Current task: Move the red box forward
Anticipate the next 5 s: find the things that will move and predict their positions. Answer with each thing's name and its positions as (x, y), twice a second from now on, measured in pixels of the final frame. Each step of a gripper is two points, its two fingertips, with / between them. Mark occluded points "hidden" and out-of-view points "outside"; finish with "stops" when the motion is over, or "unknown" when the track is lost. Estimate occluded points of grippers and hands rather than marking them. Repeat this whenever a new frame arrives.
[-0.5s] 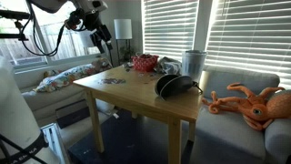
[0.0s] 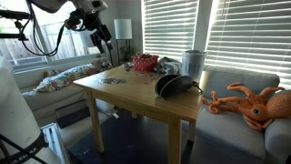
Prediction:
gripper: (111, 49)/(104, 53) (116, 45)/(107, 48) (121, 47)/(112, 48) (121, 48)/(113, 49) (121, 47)/(113, 49) (124, 50)/(116, 51) (133, 49)/(125, 51) (136, 53)/(128, 54) (138, 56)/(134, 57) (139, 59)/(136, 59) (137, 60)/(136, 60)

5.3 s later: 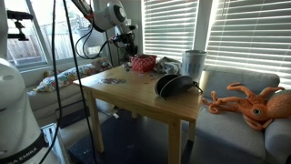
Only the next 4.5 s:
red woven basket: (143, 63) (138, 61) (132, 58) (132, 55) (135, 58) (139, 65) (142, 70) (145, 73) (146, 74) (148, 76)
gripper: (136, 60)/(135, 60) (131, 57)/(131, 57) (125, 53)/(125, 53) (124, 50)/(123, 50) (131, 51)/(130, 51) (133, 59)/(133, 59) (135, 65)/(134, 65) (138, 66)/(138, 66) (141, 63)/(138, 64) (134, 54)/(129, 57)

